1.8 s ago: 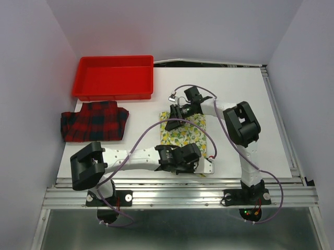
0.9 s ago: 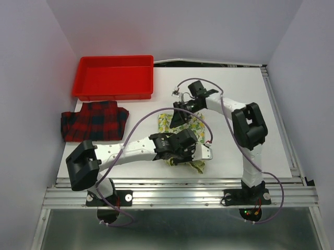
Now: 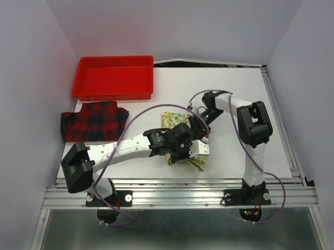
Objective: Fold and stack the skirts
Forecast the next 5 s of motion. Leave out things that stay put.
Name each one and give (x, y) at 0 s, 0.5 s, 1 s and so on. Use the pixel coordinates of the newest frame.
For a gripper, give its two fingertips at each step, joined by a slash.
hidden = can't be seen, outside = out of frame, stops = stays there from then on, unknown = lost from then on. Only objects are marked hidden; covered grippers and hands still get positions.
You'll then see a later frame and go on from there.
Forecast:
robot's left gripper: (185, 158)/(185, 158) (184, 162)/(184, 162) (187, 153)/(187, 153) (186, 134)/(186, 134) (185, 127)/(186, 128) (179, 106)/(183, 118) (170, 120)/(178, 129) (175, 123)/(180, 131) (171, 129)/(171, 129) (169, 127)/(169, 127) (166, 124)/(166, 124)
robot's right gripper: (191, 142)/(196, 142) (188, 110)/(193, 107) (189, 126)/(192, 124) (189, 132)/(190, 131) (188, 132)/(189, 131) (188, 122)/(191, 120) (195, 110)/(200, 107) (195, 131)/(199, 129) (196, 134)/(196, 134) (194, 126)/(194, 126) (192, 141)/(192, 141)

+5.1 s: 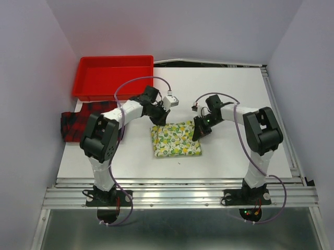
lemon-print skirt: (176, 140) (177, 135) (178, 133) (178, 133) (178, 132) (177, 130) (179, 129) stops
robot's left gripper: (165, 124)/(165, 124) (161, 116)/(164, 119) (146, 109)/(158, 115) (144, 140)/(154, 135) (161, 140)/(169, 134) (158, 133)/(167, 127) (138, 129)/(148, 124) (134, 136)/(142, 127) (134, 138)/(142, 128) (144, 137)/(152, 127) (158, 132)/(165, 123)
robot's right gripper: (193, 140)/(193, 140) (192, 134)/(192, 134) (193, 117)/(194, 117) (188, 129)/(190, 129) (190, 132)/(190, 132) (190, 132)/(190, 132) (185, 124)/(188, 121) (161, 139)/(164, 134) (162, 140)/(163, 139) (161, 134)/(161, 134) (161, 136)/(161, 136)

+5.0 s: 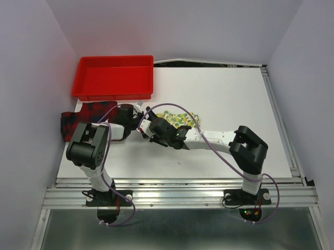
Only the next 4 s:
lemon-print skirt: (177, 127) (177, 127) (166, 123) (145, 116) (120, 111) (105, 106) (102, 115) (100, 116) (100, 116)
robot's left gripper: (158, 132)/(166, 124) (164, 133)/(170, 126) (158, 124)/(158, 124) (138, 113)/(139, 114) (111, 109)/(112, 109) (96, 106)/(97, 106) (89, 118)/(91, 118) (67, 109)/(82, 110) (105, 85)/(121, 93)
robot's right gripper: (161, 136)/(161, 136) (161, 136)/(161, 136) (159, 137)/(167, 123) (185, 125)/(199, 113) (188, 127)/(201, 114) (188, 127)/(201, 115) (189, 129)/(202, 116) (192, 128)/(205, 116) (211, 125)/(227, 119)

